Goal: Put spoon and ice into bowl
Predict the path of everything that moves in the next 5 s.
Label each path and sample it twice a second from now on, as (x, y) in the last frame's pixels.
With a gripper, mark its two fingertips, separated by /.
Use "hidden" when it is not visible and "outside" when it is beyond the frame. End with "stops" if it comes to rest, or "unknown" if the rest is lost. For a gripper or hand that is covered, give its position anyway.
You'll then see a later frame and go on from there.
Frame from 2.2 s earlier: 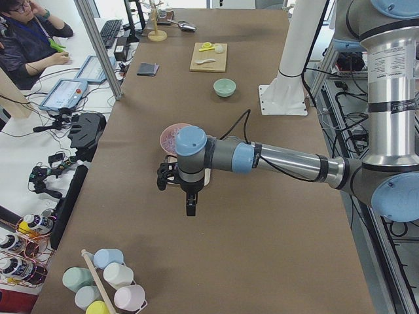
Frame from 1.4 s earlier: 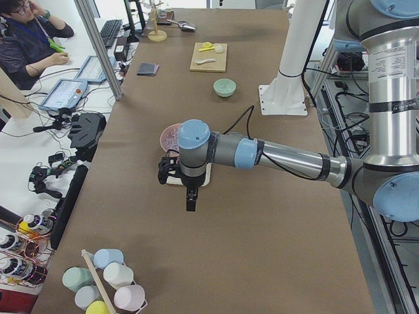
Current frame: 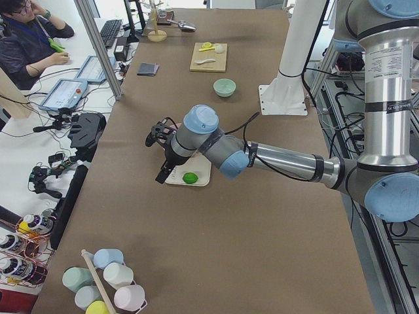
clear ice cube: hidden hidden (187, 144) (187, 144) (187, 144) (187, 144) (187, 144) (187, 144) (188, 134) (195, 120) (207, 107)
robot's left gripper: (160, 177)/(171, 159) (176, 149)/(184, 132) (181, 139)/(187, 123) (181, 142)/(185, 128) (185, 144)/(188, 133) (186, 145)/(189, 134) (186, 145)/(189, 136) (186, 143)/(188, 137) (187, 136)/(189, 131) (188, 113)/(189, 107) (207, 98)/(207, 93)
robot's right gripper: (203, 6)/(200, 1) (203, 19)/(201, 15) (202, 35)/(202, 30) stops

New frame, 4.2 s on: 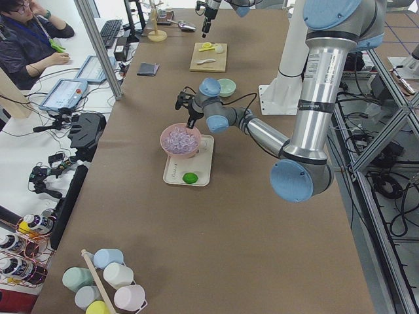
clear ice cube: (189, 128) (200, 115) (212, 102) (222, 90) stops
robot's left gripper: (187, 129)/(189, 123) (194, 105)/(194, 99) (215, 94)/(215, 89) (220, 90)/(220, 84) (221, 90)/(221, 82) (215, 87)/(215, 72) (188, 121)/(191, 106) (166, 180)/(176, 164) (163, 222)/(178, 202) (166, 231)/(180, 210) (166, 232)/(180, 210)
robot's right gripper: (203, 38)/(202, 32) (203, 38)/(202, 32) (203, 38)/(202, 32) (202, 38)/(202, 32) (202, 38)/(202, 32) (202, 39)/(202, 33) (204, 45)/(203, 38) (206, 49)/(204, 43) (207, 56)/(206, 49) (208, 62)/(205, 54) (207, 62)/(205, 57)

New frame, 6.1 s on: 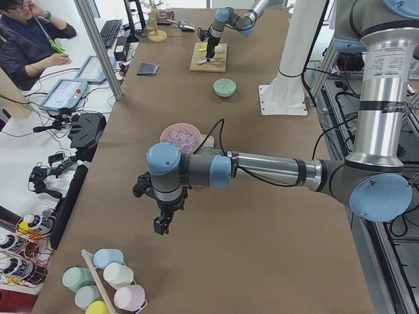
white spoon: (205, 61) (205, 61) (205, 61) (205, 61) (205, 61) (207, 64) (213, 71) (219, 77) (226, 84) (228, 86) (228, 86)
robot's left gripper: (166, 231)/(180, 210) (166, 232)/(180, 210) (166, 231)/(180, 210) (166, 231)/(180, 210) (166, 231)/(180, 210) (166, 231)/(180, 209) (166, 230)/(180, 209) (166, 229)/(180, 209) (166, 229)/(180, 208) (166, 230)/(181, 209) (179, 240)/(192, 218)
robot's right gripper: (207, 62)/(206, 58) (208, 62)/(207, 59) (208, 63)/(207, 59) (208, 63)/(208, 60) (208, 62)/(208, 61) (214, 67)/(213, 66) (220, 73)/(218, 72) (226, 75)/(224, 74) (232, 78)/(230, 77) (233, 78)/(225, 71) (213, 62)/(208, 54)

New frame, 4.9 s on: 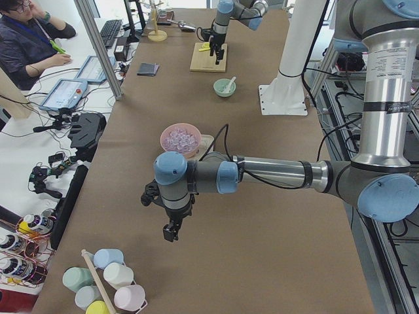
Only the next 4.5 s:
robot's left gripper: (175, 238)/(188, 216) (195, 242)/(204, 218) (197, 238)/(202, 213) (199, 240)/(203, 215) (203, 243)/(207, 218) stops
robot's right gripper: (216, 65)/(211, 57) (196, 40)/(194, 32) (193, 16)/(190, 9) (206, 7)/(203, 1) (218, 7)/(215, 1) stops

